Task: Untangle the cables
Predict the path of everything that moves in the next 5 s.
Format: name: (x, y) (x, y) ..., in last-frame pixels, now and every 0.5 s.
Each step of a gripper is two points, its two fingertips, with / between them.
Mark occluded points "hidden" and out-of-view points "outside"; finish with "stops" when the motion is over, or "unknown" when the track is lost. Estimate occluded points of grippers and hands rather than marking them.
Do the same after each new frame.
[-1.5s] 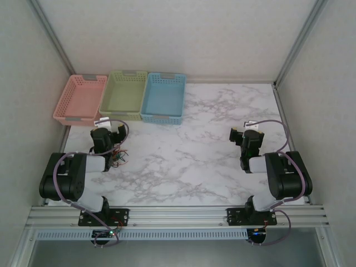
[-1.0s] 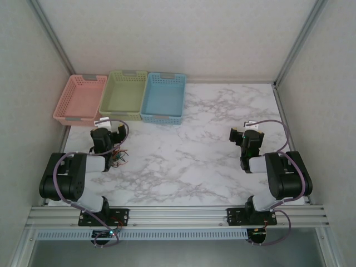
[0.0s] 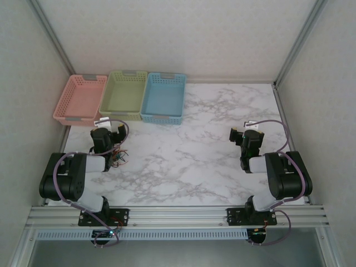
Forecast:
pink plastic basket: (81, 100) (81, 100) (81, 100) (81, 100) (82, 100) (82, 100) (97, 98) (117, 98) (126, 98) (133, 98) (134, 98)
green plastic basket: (124, 95) (124, 95) (124, 95) (124, 95) (124, 95) (124, 95) (139, 95) (157, 95) (167, 94) (174, 94) (175, 94)
blue plastic basket: (164, 98) (164, 98) (164, 98) (164, 98) (164, 98) (164, 98) (179, 96) (197, 95) (206, 95) (213, 94) (215, 94)
left gripper: (92, 131)/(122, 125) (85, 115)/(115, 110) (78, 100)/(107, 95) (71, 84)/(100, 80) (77, 87)/(99, 88) (93, 95)/(101, 98) (108, 93)/(116, 96) (127, 95)/(135, 97) (137, 95)/(144, 98) (143, 96)/(151, 99) (129, 88)/(151, 93)
right gripper: (234, 129)/(263, 133) (236, 128)/(266, 135) (239, 128)/(268, 137) (242, 127)/(271, 139) (244, 127)/(273, 141) stops

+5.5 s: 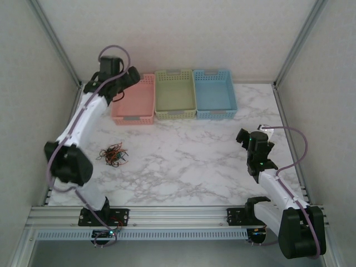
tangled cable bundle: (113, 155) (113, 155) (113, 155) (119, 153) (125, 151) (128, 150) (137, 149) (167, 151) (180, 157) (183, 162) (183, 163)
left gripper: (92, 85)/(128, 78) (94, 127)/(123, 125) (95, 150)/(115, 148) (108, 148)/(124, 148) (121, 146)/(132, 148) (128, 146)/(135, 149) (139, 148)/(143, 150) (169, 150)/(173, 152) (183, 156)/(186, 157) (180, 151)/(188, 157) (177, 155)/(184, 164)
right gripper: (244, 130)/(273, 143) (244, 130)/(273, 145) (243, 129)/(271, 144) (243, 129)/(271, 144) (243, 129)/(271, 145) (243, 129)/(271, 145) (243, 129)/(271, 145) (243, 129)/(271, 145) (243, 130)/(271, 145) (242, 130)/(271, 145) (224, 134)/(239, 147)

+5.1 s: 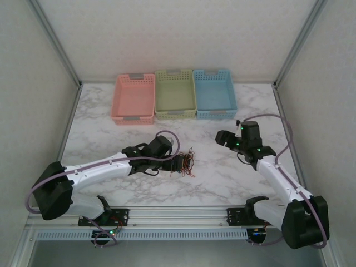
tangled cable bundle: (184, 162) (184, 162) (184, 162) (184, 163) (184, 163) (186, 162) (195, 149) (193, 156) (195, 155) (194, 157) (193, 158)
left gripper: (176, 156)/(183, 166) (178, 157)/(184, 166) (180, 158)/(184, 166) (181, 160)/(184, 166) (183, 161)/(185, 165) (183, 162)/(184, 165) (177, 164)/(179, 167) (178, 162)/(179, 167) (178, 159)/(180, 165) (184, 152)/(185, 157) (185, 148)/(186, 153)
right gripper: (219, 135)/(231, 147) (194, 140)/(202, 150) (188, 144)/(193, 151) (188, 146)/(191, 150) (190, 147)/(191, 149) (192, 145)/(194, 147) (197, 140)/(199, 142) (198, 139)/(199, 142) (203, 146)/(204, 149) (198, 145)/(200, 151) (194, 148)/(196, 154)

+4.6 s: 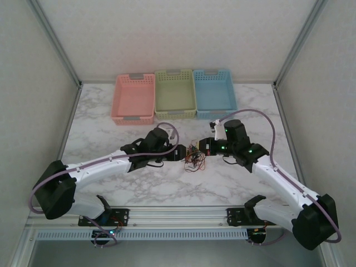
tangled cable bundle: (194, 157) (193, 158) (192, 159) (192, 159) (192, 159) (186, 157) (175, 151) (182, 152) (187, 151) (192, 151) (198, 148)
left gripper: (185, 150)/(186, 155) (185, 148)/(186, 153) (185, 145)/(185, 150) (185, 144)/(185, 149) (184, 146)/(184, 148) (168, 144)/(169, 146) (138, 141)/(139, 143) (113, 143)/(113, 145) (95, 139)/(95, 141) (77, 135)/(77, 137) (43, 125)/(44, 127)
right gripper: (197, 144)/(199, 151) (193, 149)/(196, 155) (190, 154)/(192, 159) (188, 158)/(189, 162) (188, 159)/(189, 161) (193, 156)/(194, 158) (207, 149)/(208, 151) (221, 145)/(222, 147) (225, 145)/(225, 147) (229, 145)/(229, 146) (232, 145)/(233, 147)

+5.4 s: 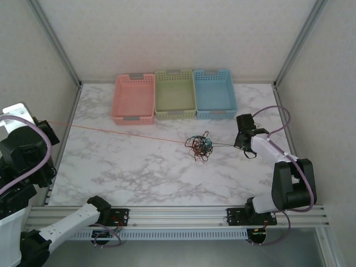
tangled cable bundle: (199, 146) (191, 146) (189, 146) (190, 147) (190, 147) (190, 147) (190, 147) (189, 147) (186, 149) (181, 151) (179, 153)
left gripper: (42, 121)/(43, 122) (95, 139)/(96, 141) (123, 143)/(129, 147) (142, 140)/(149, 146) (186, 142)/(191, 149) (185, 145)/(189, 150) (180, 147)/(183, 150) (172, 147)/(174, 149) (162, 148)/(164, 150) (155, 154)/(156, 156) (152, 156)/(153, 158)
right gripper: (234, 145)/(235, 146) (226, 144)/(226, 146) (213, 143)/(215, 149) (214, 144)/(218, 151) (211, 144)/(215, 152) (212, 145)/(216, 153) (212, 146)/(216, 154) (208, 145)/(212, 152) (197, 143)/(201, 150) (182, 142)/(187, 147) (177, 143)/(181, 147)

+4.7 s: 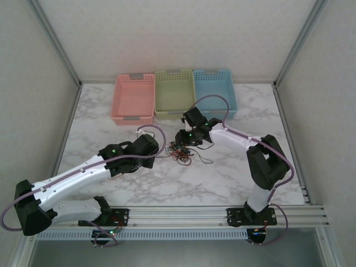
tangled cable bundle: (179, 152) (179, 153) (177, 153) (175, 152) (179, 148) (187, 144) (189, 143) (188, 143) (187, 143) (189, 146) (188, 148)
left gripper: (152, 156)/(153, 158) (152, 156)/(153, 158) (149, 155)/(150, 157) (136, 151)/(137, 153) (124, 145)/(125, 147) (126, 145)/(126, 147) (122, 140)/(122, 142) (117, 137)/(118, 138) (108, 134)/(108, 135) (102, 132)/(102, 133) (110, 136)/(111, 138)
right gripper: (176, 141)/(181, 146) (177, 145)/(180, 148) (179, 146)/(181, 148) (194, 143)/(195, 144) (215, 139)/(216, 140) (223, 135)/(224, 137) (228, 136)/(228, 137) (228, 138)/(229, 139) (231, 138)/(232, 140) (235, 141)/(236, 142) (235, 139)/(236, 141)

